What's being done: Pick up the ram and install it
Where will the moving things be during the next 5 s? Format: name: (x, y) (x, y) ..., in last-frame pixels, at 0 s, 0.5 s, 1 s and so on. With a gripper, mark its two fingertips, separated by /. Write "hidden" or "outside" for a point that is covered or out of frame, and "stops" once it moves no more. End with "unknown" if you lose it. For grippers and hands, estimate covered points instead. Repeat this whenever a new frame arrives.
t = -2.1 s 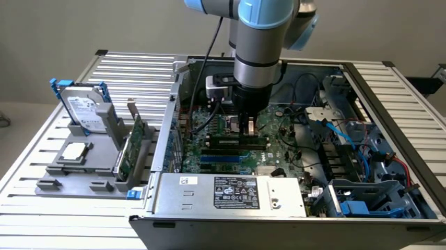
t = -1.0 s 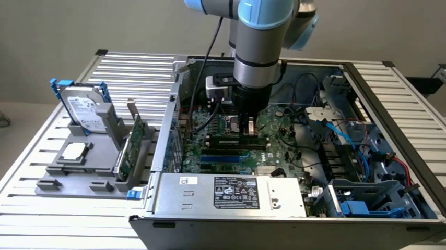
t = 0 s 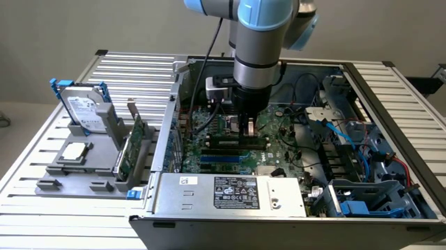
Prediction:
gripper: (242, 141)/(243, 142) (242, 141)/(243, 143) (241, 137)/(243, 145) (241, 131)/(243, 144) (241, 127)/(244, 140) (241, 126)/(243, 137) (242, 129)/(243, 134) stops

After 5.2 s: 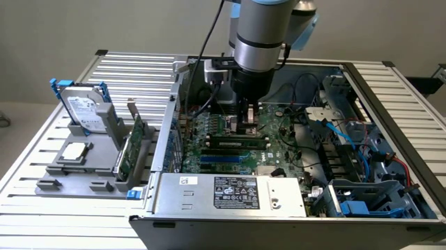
gripper: (239, 132)/(239, 132) (235, 132)/(235, 132) (229, 134)/(229, 134) (229, 135)/(229, 135) (228, 137)/(228, 137) stops

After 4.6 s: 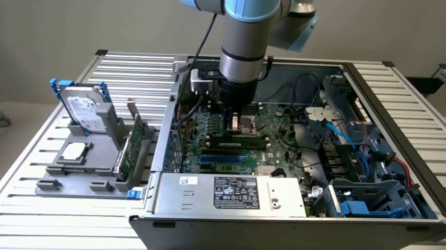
gripper: (227, 138)/(227, 138) (227, 138)/(227, 138) (229, 134)/(229, 134) (235, 132)/(235, 132) (244, 132)/(244, 132) (247, 132)/(247, 132) (247, 134)/(247, 134) (249, 135)/(249, 135) stops

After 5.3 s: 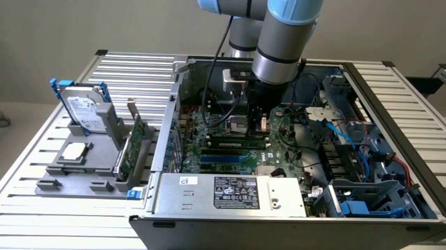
gripper: (249, 138)/(249, 138) (249, 139)/(249, 139) (249, 138)/(249, 138) (246, 135)/(246, 135) (240, 134)/(241, 134) stops

